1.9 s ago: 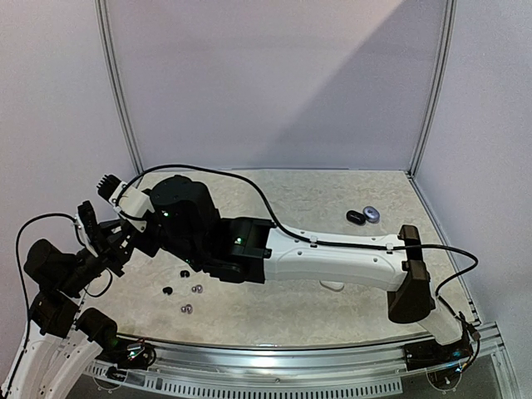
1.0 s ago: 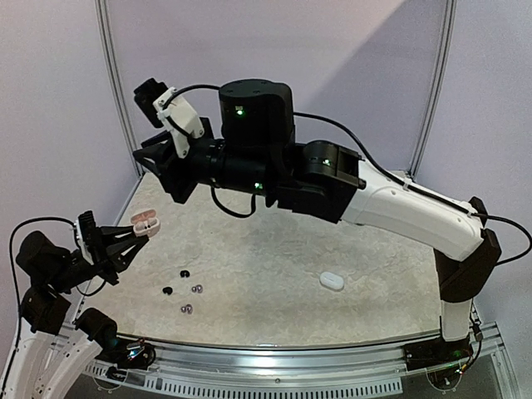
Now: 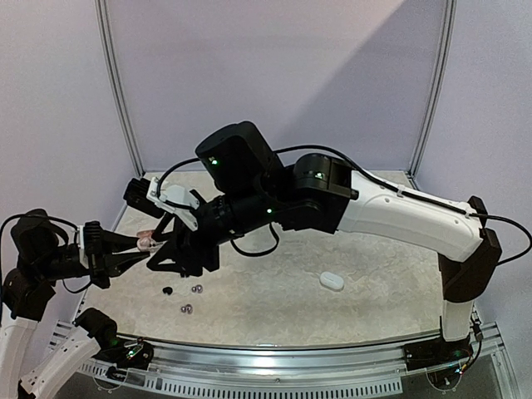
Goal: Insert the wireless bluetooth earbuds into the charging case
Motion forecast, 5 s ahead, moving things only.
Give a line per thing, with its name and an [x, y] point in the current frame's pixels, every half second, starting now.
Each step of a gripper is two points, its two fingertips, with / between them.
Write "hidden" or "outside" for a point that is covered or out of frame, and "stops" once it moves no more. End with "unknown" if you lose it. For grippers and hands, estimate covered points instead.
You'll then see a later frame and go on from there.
pink charging case: [150, 241] [150, 245] [149, 244] [148, 246] [158, 248] [225, 249] [291, 250] [308, 250] stops
robot's left gripper: [146, 242]/[148, 252] [144, 248]/[146, 259] [145, 239]/[147, 249] [145, 243]/[146, 253] [146, 239]/[147, 259] [129, 206]/[148, 236] [124, 207]/[146, 232] [124, 208]/[146, 233] [124, 208]/[147, 234] [128, 209]/[150, 236] [131, 210]/[152, 236]
robot's right gripper: [150, 267]/[154, 240] [142, 271]/[152, 221] [148, 269]/[152, 238] [149, 275]/[153, 242] [152, 257]/[154, 249] [279, 233]/[283, 234] [302, 249]/[306, 251] [300, 246]/[317, 252] [333, 206]/[348, 201] [351, 219]/[365, 204] [347, 221]/[357, 210]

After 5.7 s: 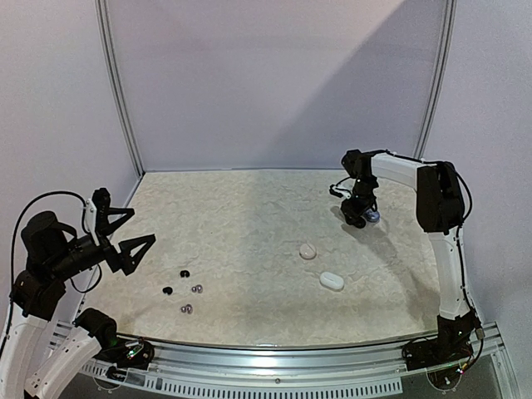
black charging case: [357, 220] [350, 216] [343, 212] [333, 230] [339, 241] [341, 243] [343, 242] [349, 241] [353, 241] stops
black earbud: [185, 273] [185, 273] [185, 273] [185, 273] [185, 273] [192, 262] [215, 251] [268, 262] [274, 286] stops
robot's left gripper: [133, 211]/[154, 237] [135, 212]/[156, 237] [155, 220]/[161, 242] [178, 259]/[174, 275] [187, 266]/[179, 280] [186, 270]/[183, 275] [208, 234]/[207, 239] [270, 263]/[269, 269] [272, 281]/[269, 291] [259, 264]/[249, 288] [168, 259]/[161, 278]
robot's right gripper: [349, 223]/[358, 215] [352, 226]/[360, 221] [341, 214]/[350, 208] [327, 232]/[337, 225] [332, 243]/[342, 236] [332, 243]/[342, 236] [334, 242]/[345, 235] [342, 244]/[352, 237] [345, 241]/[356, 234] stops

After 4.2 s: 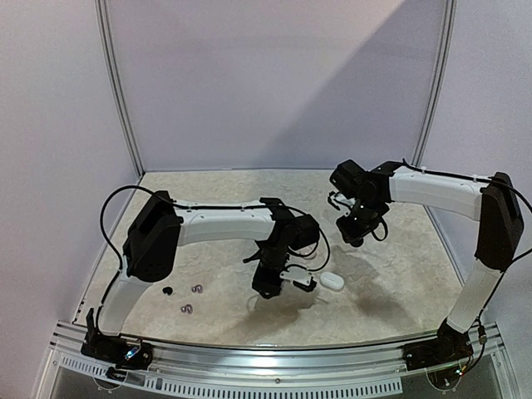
black charging case: [354, 240] [354, 239] [353, 239] [352, 240] [352, 240] [352, 241] [353, 242] [357, 245] [359, 244] [358, 235] [338, 215]
black earbud: [167, 290] [167, 290] [167, 290] [167, 290] [169, 289] [170, 286] [185, 245] [242, 285] [263, 312] stops
robot's left gripper: [271, 278]/[266, 296] [230, 234]/[221, 259] [167, 267]/[158, 288] [174, 276]/[164, 293] [172, 281]/[165, 292] [170, 283]/[168, 287] [181, 241]/[181, 245] [248, 276]/[248, 280] [266, 305]/[264, 316] [263, 282]/[254, 316] [189, 200]/[197, 237]
robot's right gripper: [346, 240]/[357, 232] [346, 239]/[356, 232] [344, 238]/[355, 231] [343, 239]/[354, 232] [343, 239]/[354, 232] [344, 240]/[355, 233] [345, 241]/[356, 234] [349, 246]/[360, 239] [351, 243]/[362, 237] [351, 239]/[363, 232] [335, 207]/[348, 201]

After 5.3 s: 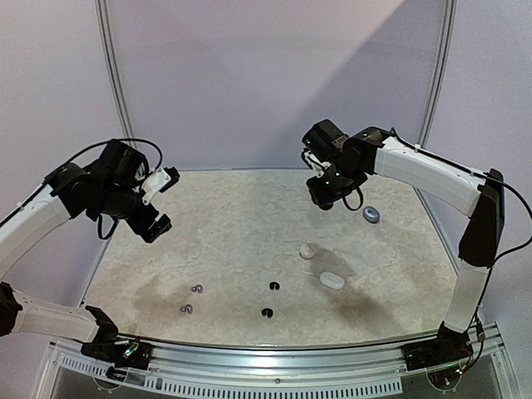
black charging case: [323, 203] hidden hidden [180, 224] [171, 226] hidden hidden [182, 257] [181, 260] [181, 260] [176, 254]
robot's left gripper: [145, 200]/[169, 227] [108, 206]/[137, 217] [160, 228]/[164, 251] [174, 224]/[174, 241] [176, 226]/[176, 232] [179, 233]/[179, 238] [177, 243]/[176, 251] [178, 250]/[177, 260] [177, 252]/[173, 275] [176, 261]/[175, 271] [175, 256]/[173, 273]
robot's right gripper: [315, 201]/[327, 195] [240, 241]/[247, 225] [202, 244]/[205, 224] [183, 232]/[187, 211] [174, 241]/[176, 221] [176, 248]/[178, 218] [188, 268]/[194, 219] [190, 273]/[193, 249] [191, 265]/[192, 259] [190, 266]/[191, 258] [185, 261]/[186, 252]

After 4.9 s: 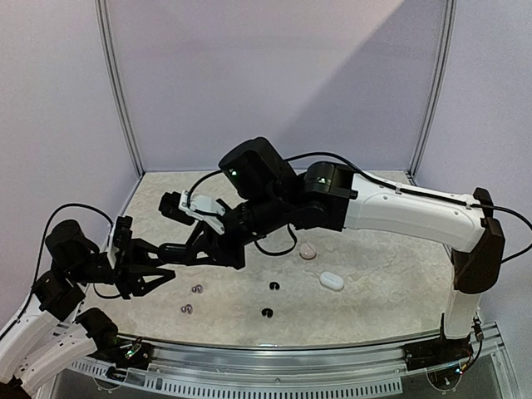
black charging case: [176, 254] [175, 255] [174, 257] [173, 259] [172, 262] [172, 263] [173, 263] [172, 260] [170, 256] stops
robot's right gripper: [185, 260]/[186, 251] [184, 266]/[185, 257] [183, 266]/[185, 258] [182, 266]/[183, 257] [178, 268]/[182, 246] [178, 266]/[182, 249] [181, 251]/[186, 237] [178, 255]/[184, 237] [175, 244]/[182, 223] [239, 194]/[245, 190] [273, 268]/[276, 264]

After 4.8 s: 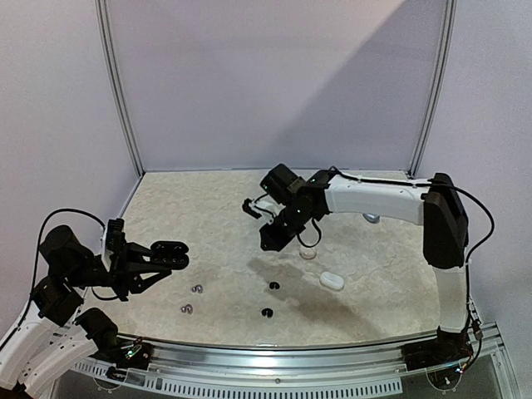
black charging case: [170, 255] [170, 255] [170, 256] [170, 256] [170, 256] [169, 258] [169, 266] [168, 279] [159, 279] stops
black earbud: [274, 286] [274, 286] [272, 289] [270, 293] [268, 296] [265, 293] [241, 268] [179, 222] [158, 247] [156, 255] [160, 259]
robot's left gripper: [170, 259]/[170, 269] [170, 259]/[169, 269] [170, 259]/[169, 269] [170, 259]/[169, 269] [170, 260]/[170, 269] [171, 260]/[170, 270] [169, 269]/[167, 280] [169, 281]/[166, 292] [159, 279]/[157, 292] stops
robot's right gripper: [263, 248]/[266, 245] [275, 277]/[278, 274] [273, 285]/[276, 281] [271, 290]/[273, 286] [268, 296]/[270, 293] [266, 298]/[267, 298] [243, 246]/[244, 245] [181, 221]/[182, 219] [162, 252]/[162, 250] [160, 258]/[160, 256] [166, 267]/[165, 266]

